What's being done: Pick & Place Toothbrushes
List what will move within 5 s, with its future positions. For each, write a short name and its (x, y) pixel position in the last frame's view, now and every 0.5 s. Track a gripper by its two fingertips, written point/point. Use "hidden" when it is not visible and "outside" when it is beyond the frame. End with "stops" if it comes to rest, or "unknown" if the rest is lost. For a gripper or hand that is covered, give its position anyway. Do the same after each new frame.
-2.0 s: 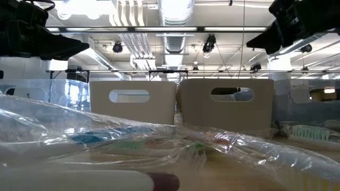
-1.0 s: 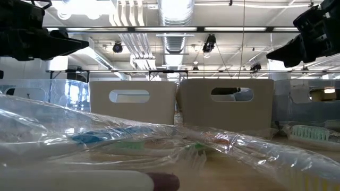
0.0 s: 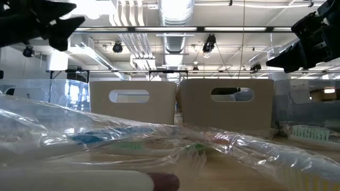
robot's left gripper: (87, 21)/(81, 10) (86, 34)/(89, 25) (98, 29)/(101, 22) (109, 35)/(114, 33) (105, 59)/(111, 61) (104, 78)/(107, 83) (98, 96)/(98, 98) (94, 105)/(93, 108) (93, 115)/(91, 118) (94, 119)/(92, 122) (94, 121)/(93, 122)

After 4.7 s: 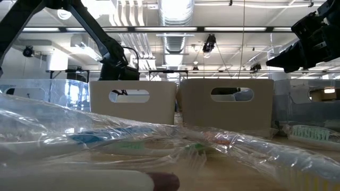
wrapped purple and white toothbrush: hidden hidden hidden hidden hidden hidden (126, 82) (135, 68) (142, 64) (142, 74) hidden
robot's left gripper: (94, 120)/(93, 123) (95, 121)/(94, 122) (95, 120)/(95, 121) (98, 109)/(98, 110) (122, 101)/(121, 101) (118, 101)/(116, 101) (126, 86)/(124, 86) (140, 68)/(137, 68) (147, 65)/(145, 66) (143, 77)/(140, 78) (139, 85)/(137, 85)

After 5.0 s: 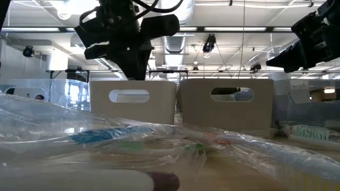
robot's left gripper: (139, 85)/(137, 85) (136, 94)/(133, 95) (133, 103)/(130, 103) (134, 103)/(129, 103) (139, 101)/(131, 102) (145, 86)/(138, 88) (146, 58)/(139, 61) (133, 49)/(131, 51) (115, 64)/(114, 66) (100, 73)/(102, 74) (95, 84)/(99, 86)

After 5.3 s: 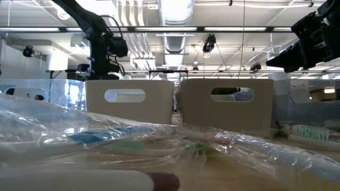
robot's left gripper: (94, 93)/(98, 96) (87, 102)/(91, 104) (85, 107)/(90, 110) (84, 111)/(89, 113) (85, 111)/(90, 113) (87, 111)/(92, 113) (84, 116)/(90, 118) (82, 120)/(87, 122) (85, 121)/(86, 121) (86, 112)/(87, 113) (108, 88)/(108, 88)

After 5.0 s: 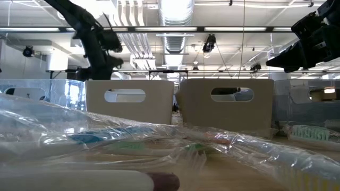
wrapped green and white toothbrush: hidden hidden (115, 58) (87, 56) (73, 68) (64, 85) (59, 100) (57, 110) hidden hidden hidden
robot's left gripper: (108, 88)/(108, 88) (121, 64)/(122, 64) (121, 56)/(122, 55) (96, 56)/(97, 55) (85, 68)/(86, 67) (81, 83)/(82, 82) (78, 96)/(79, 96) (75, 104)/(76, 105) (74, 105)/(78, 105) (73, 97)/(79, 96) (88, 75)/(94, 72)

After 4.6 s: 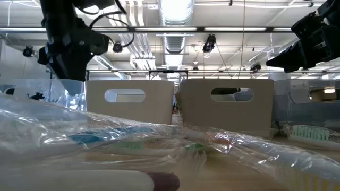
robot's left gripper: (75, 91)/(81, 89) (96, 69)/(101, 67) (135, 42)/(138, 40) (138, 55)/(140, 53) (135, 63)/(136, 61) (130, 66)/(132, 65) (123, 70)/(125, 69) stops
robot's right gripper: (267, 64)/(267, 64) (267, 64)/(267, 64) (267, 64)/(267, 64) (266, 63)/(266, 63) (261, 35)/(261, 35) (259, 24)/(259, 24) (246, 36)/(247, 36) (229, 42)/(229, 42) (217, 35)/(217, 35) (197, 16)/(197, 16) (188, 19)/(188, 19)

